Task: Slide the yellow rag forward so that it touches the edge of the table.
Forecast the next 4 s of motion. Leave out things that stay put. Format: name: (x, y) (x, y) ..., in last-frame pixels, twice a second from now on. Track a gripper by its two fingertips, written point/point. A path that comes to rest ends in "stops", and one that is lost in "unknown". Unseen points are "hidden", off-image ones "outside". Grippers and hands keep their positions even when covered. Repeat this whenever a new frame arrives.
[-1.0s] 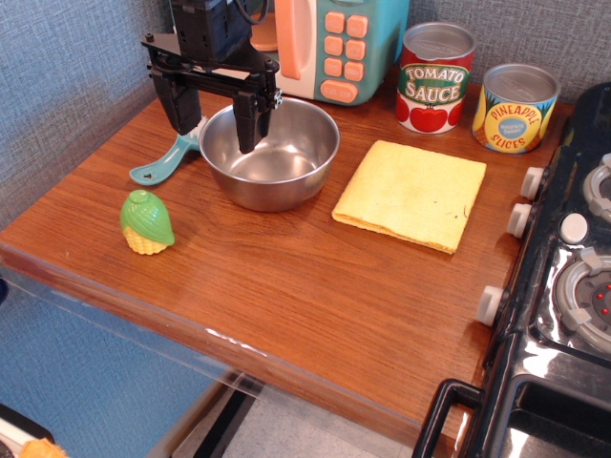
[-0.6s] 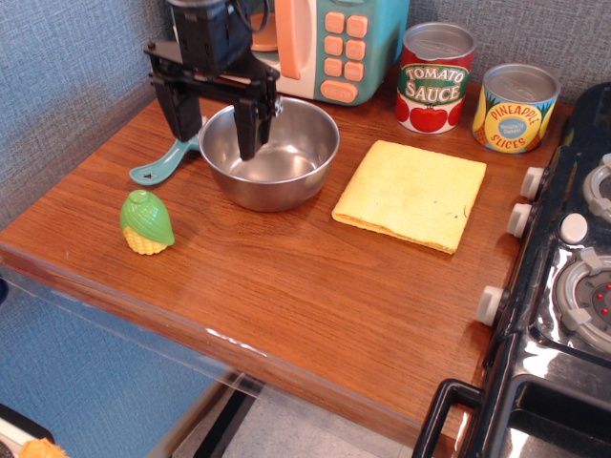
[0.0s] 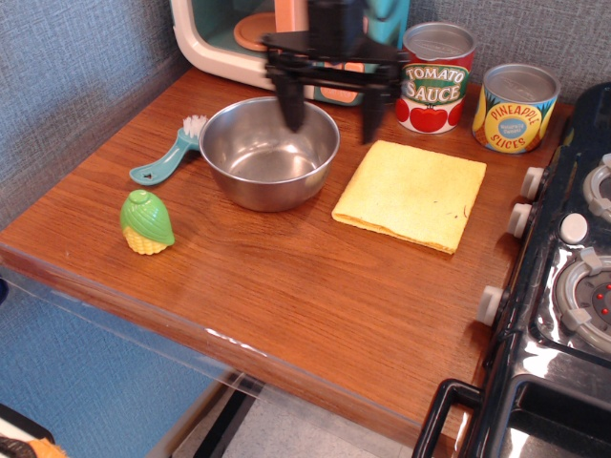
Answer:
yellow rag: (411, 195) (411, 195) (411, 195) (412, 196) (412, 197) (404, 212) (358, 273) (340, 300) (339, 324)
black robot gripper: (295, 132)/(368, 142) (349, 154)/(418, 167) (368, 185)/(431, 198) (370, 197)/(432, 211) (370, 197)/(432, 213) (362, 210)/(421, 229) (314, 268)/(374, 295) (294, 293)/(356, 322) (294, 281)/(365, 312)

